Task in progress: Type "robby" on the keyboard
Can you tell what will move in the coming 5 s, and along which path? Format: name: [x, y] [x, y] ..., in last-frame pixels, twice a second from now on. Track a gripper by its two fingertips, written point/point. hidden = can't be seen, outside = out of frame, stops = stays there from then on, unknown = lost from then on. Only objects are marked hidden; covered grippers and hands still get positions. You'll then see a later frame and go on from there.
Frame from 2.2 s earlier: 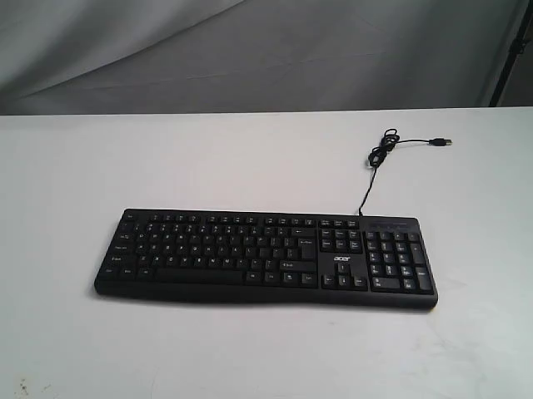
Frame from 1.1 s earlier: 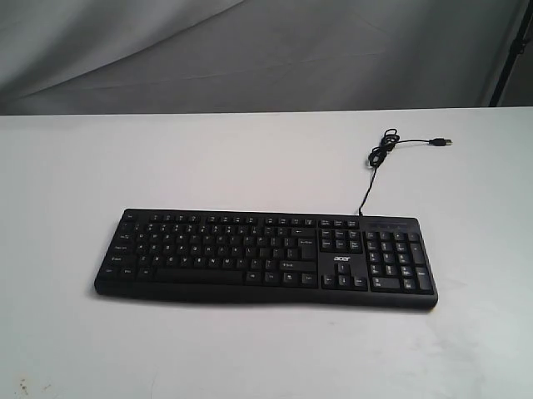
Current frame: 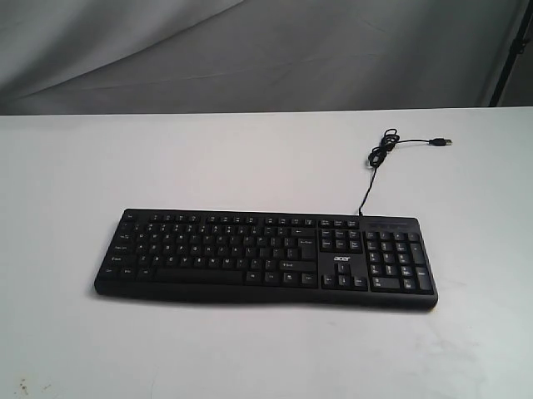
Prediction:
robot's right gripper: outside outside [436, 7]/[436, 7] [219, 131]/[219, 131] [157, 229]/[157, 229] [162, 239]/[162, 239] [169, 222]/[169, 222] [168, 226]/[168, 226] [170, 228]/[170, 228] [171, 228]/[171, 228] [172, 232]/[172, 232]

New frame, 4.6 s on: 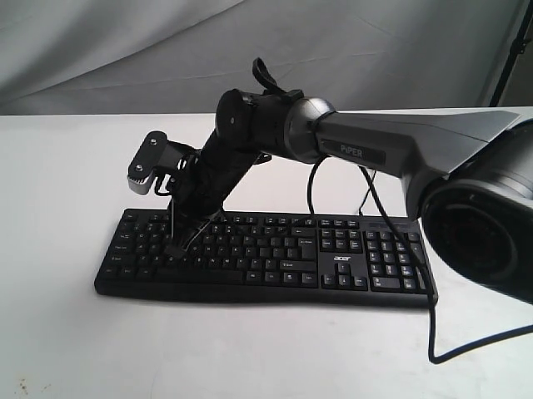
robot's right gripper: [171, 228]/[171, 228] [172, 232]/[172, 232] [168, 220]/[168, 220] [219, 224]/[219, 224] [232, 224]/[232, 224] [239, 231]/[239, 231] [240, 231]/[240, 231] [240, 234]/[240, 234] [217, 219]/[217, 219] [190, 244]/[190, 244] [193, 253]/[193, 253]

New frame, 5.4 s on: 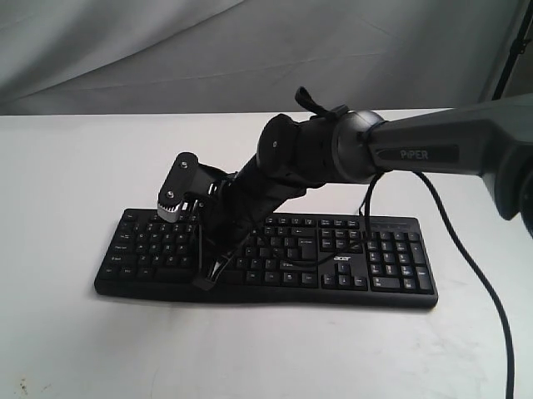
robot's right gripper: [193, 249]/[193, 249] [192, 248]/[192, 248] [192, 249]/[192, 249] [193, 252]/[193, 252] [185, 230]/[185, 230] [190, 251]/[190, 251] [190, 254]/[190, 254] [191, 258]/[191, 258] [187, 233]/[187, 233] [192, 215]/[192, 215] [201, 231]/[201, 231]

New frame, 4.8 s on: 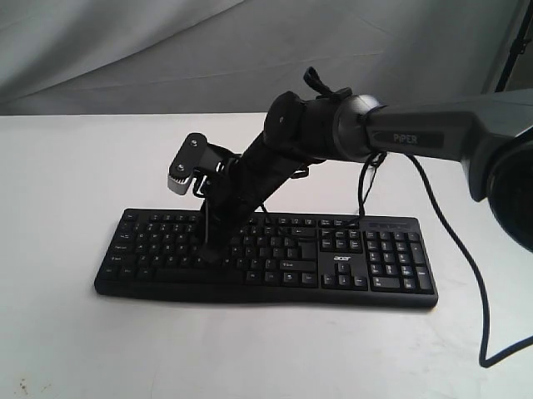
robot's right gripper: [197, 232]/[197, 232] [201, 228]/[201, 228] [201, 228]/[201, 228] [202, 232]/[202, 232] [189, 180]/[189, 180] [294, 84]/[294, 84] outside outside outside outside outside

